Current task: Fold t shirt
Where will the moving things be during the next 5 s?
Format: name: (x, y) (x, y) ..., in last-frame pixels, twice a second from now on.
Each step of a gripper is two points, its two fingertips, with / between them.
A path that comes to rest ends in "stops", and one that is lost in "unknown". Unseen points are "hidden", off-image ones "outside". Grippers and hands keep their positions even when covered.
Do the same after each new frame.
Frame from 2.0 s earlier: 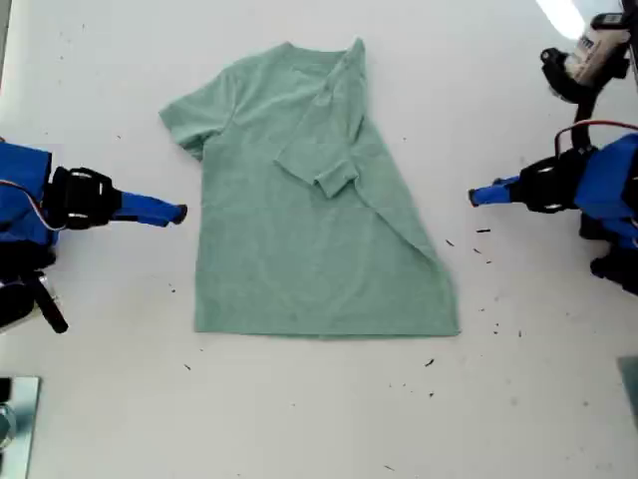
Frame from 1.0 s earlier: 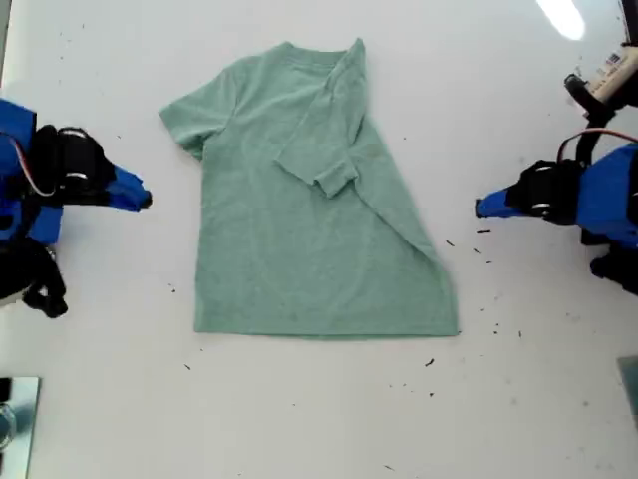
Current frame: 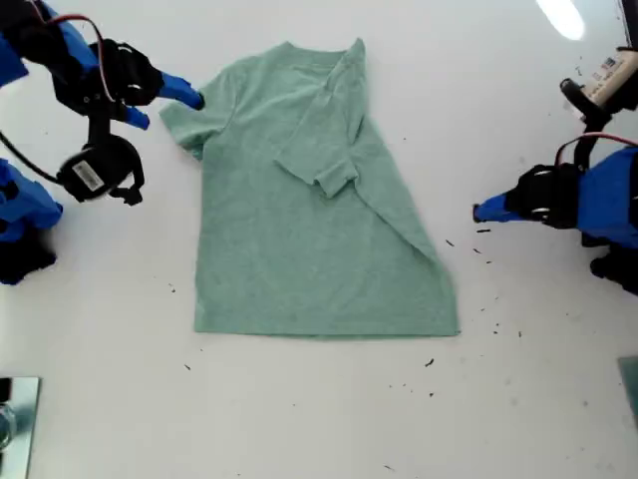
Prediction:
green t-shirt: (307, 202) (304, 201) (293, 198) (291, 198) (297, 202) (297, 202) (297, 202) (297, 202) (297, 202) (297, 202) (305, 202)
robot's left gripper: (164, 118)/(201, 108) (174, 150)/(187, 147) (165, 94)/(165, 94) (233, 107)/(234, 107) (309, 131)/(334, 129) (200, 98)/(207, 96) (167, 217)/(167, 217) stops
robot's right gripper: (482, 216)/(480, 216) (485, 224)/(482, 223) (485, 224)/(482, 223) (485, 226)/(482, 225) (485, 234)/(482, 233) (485, 234)/(482, 233) (486, 228)/(483, 228) (474, 203)/(471, 204) (449, 220)/(406, 240) (435, 258)/(405, 271) (435, 263)/(435, 263)

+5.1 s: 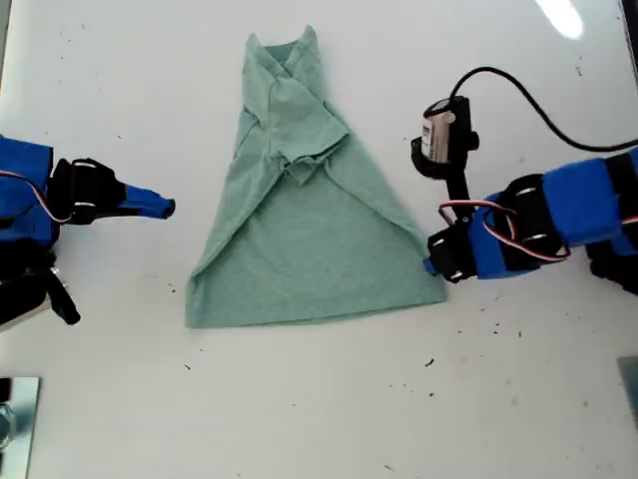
green t-shirt: (306, 203) (314, 204) (302, 203) (293, 201) (293, 201) (293, 201) (293, 201) (293, 201) (293, 201) (286, 198) (294, 194)
robot's left gripper: (169, 218)/(169, 218) (169, 218)/(169, 218) (169, 218)/(169, 218) (169, 218)/(169, 218) (169, 218)/(169, 218) (167, 215)/(167, 215) (174, 247)/(174, 247) (188, 265)/(230, 269) (188, 304)/(219, 310) (196, 280)/(197, 280) (278, 294)/(279, 294)
robot's right gripper: (435, 262)/(435, 262) (429, 247)/(429, 247) (374, 248)/(374, 248) (302, 265)/(286, 276) (398, 217)/(384, 226) (494, 206)/(491, 207) (488, 207)/(486, 208) stops

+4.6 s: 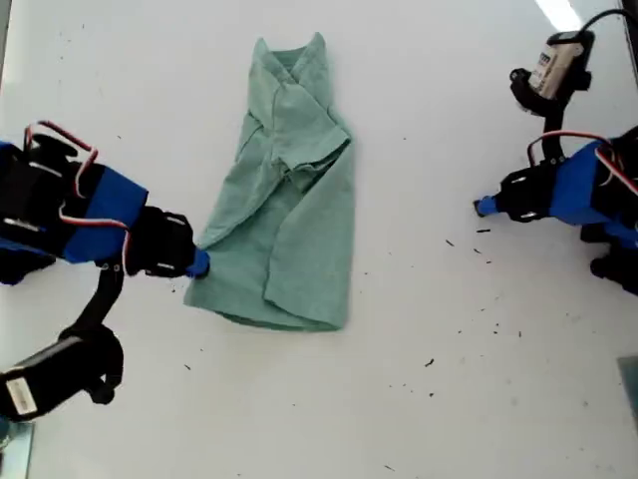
green t-shirt: (284, 198) (297, 194) (303, 192) (303, 192) (303, 192) (303, 192) (303, 192) (305, 208) (307, 228) (307, 236) (301, 203)
robot's left gripper: (203, 272)/(203, 272) (307, 306)/(307, 306) (338, 290)/(368, 303) (205, 223)/(220, 221) (171, 237)/(171, 237) (266, 291)/(295, 300) (267, 298)/(298, 308) (280, 305)/(283, 306) (297, 314)/(298, 314) (292, 355)/(292, 355) (293, 239)/(301, 241)
robot's right gripper: (489, 208)/(486, 208) (486, 207)/(484, 207) (487, 207)/(484, 207) (487, 207)/(484, 208) (479, 210)/(476, 211) (399, 247)/(368, 270) (374, 273)/(341, 295) (350, 288)/(327, 302) (346, 303)/(343, 305) (337, 333)/(335, 336) (329, 202)/(324, 205)

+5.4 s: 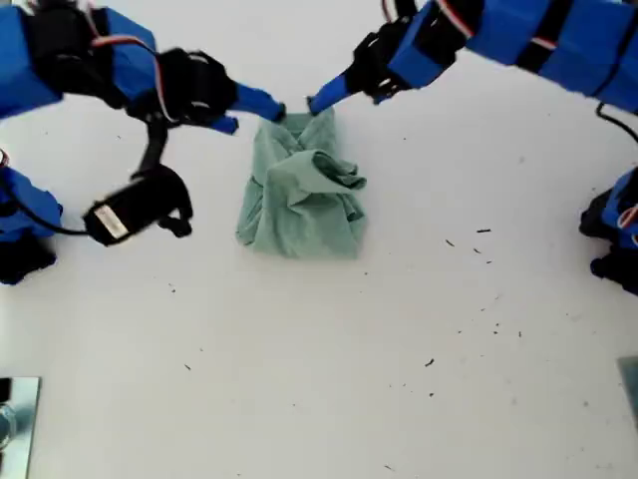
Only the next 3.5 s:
robot's left gripper: (249, 128)/(275, 121) (163, 134)/(173, 125) (168, 212)/(168, 212) (168, 214)/(168, 214) (169, 214)/(169, 214) (169, 214)/(169, 214) (170, 218)/(174, 216) (170, 219)/(175, 217)
robot's right gripper: (372, 83)/(326, 88) (498, 92)/(469, 92) (493, 198)/(486, 200) (459, 223)/(457, 225) (366, 320)/(364, 323) (332, 162)/(329, 164) (409, 29)/(406, 30) (488, 196)/(486, 196)

